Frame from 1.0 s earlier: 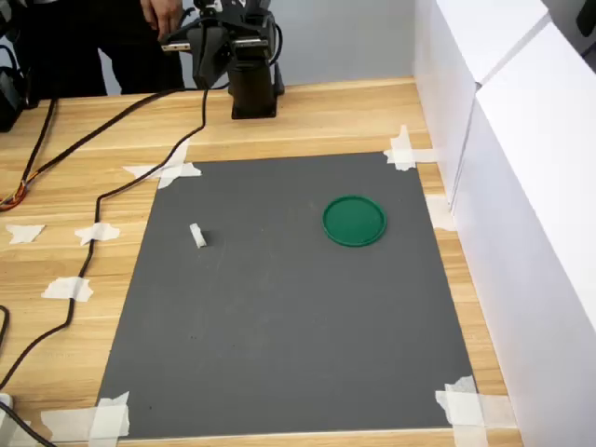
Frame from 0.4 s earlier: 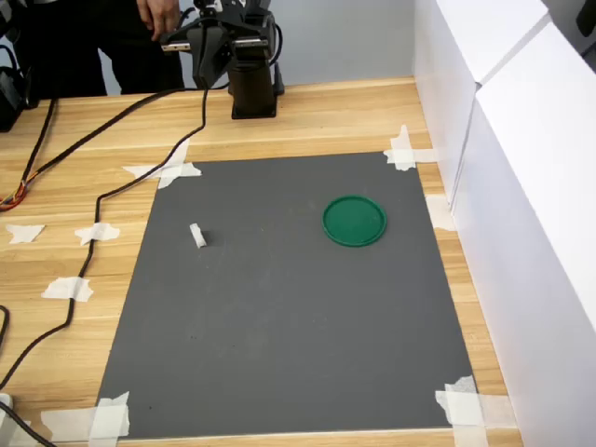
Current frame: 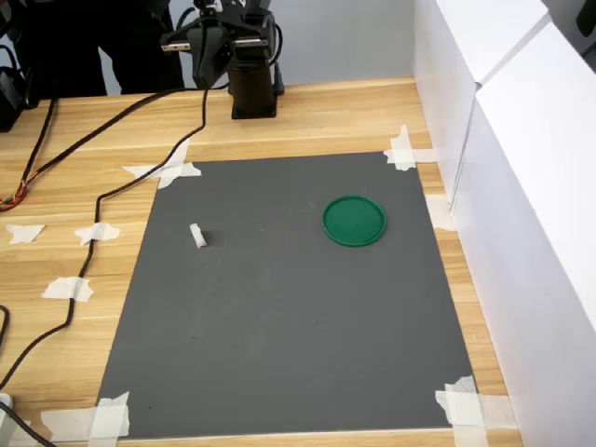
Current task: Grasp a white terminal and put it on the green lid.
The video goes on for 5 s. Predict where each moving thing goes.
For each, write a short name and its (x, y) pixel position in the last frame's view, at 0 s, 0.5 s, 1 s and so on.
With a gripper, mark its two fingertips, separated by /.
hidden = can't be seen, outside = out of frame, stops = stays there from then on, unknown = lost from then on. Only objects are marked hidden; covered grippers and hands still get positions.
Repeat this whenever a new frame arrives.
gripper: (204, 85)/(204, 85) (203, 86)/(203, 86) (196, 102)/(196, 102) (160, 111)/(160, 111) (155, 144)/(155, 144) (146, 169)/(146, 169) (190, 183)/(158, 195) (204, 197)/(163, 218) (212, 213)/(174, 236) (215, 218)/(180, 242) (207, 227)/(187, 241)

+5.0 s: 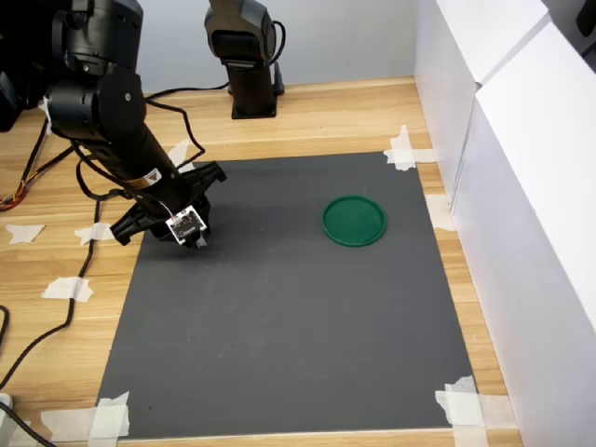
white terminal: (197, 236) (197, 236) (228, 217) (327, 198) (356, 205) (353, 213) stops
gripper: (207, 227)/(187, 241) (200, 233)/(193, 237) (224, 214)/(218, 219) (327, 191)/(323, 197) (358, 203)/(354, 209) (352, 210)/(348, 215) (356, 206)/(343, 221) (374, 189)/(345, 220) (338, 174)/(330, 179) (200, 129)/(199, 129) (180, 118)/(180, 118)

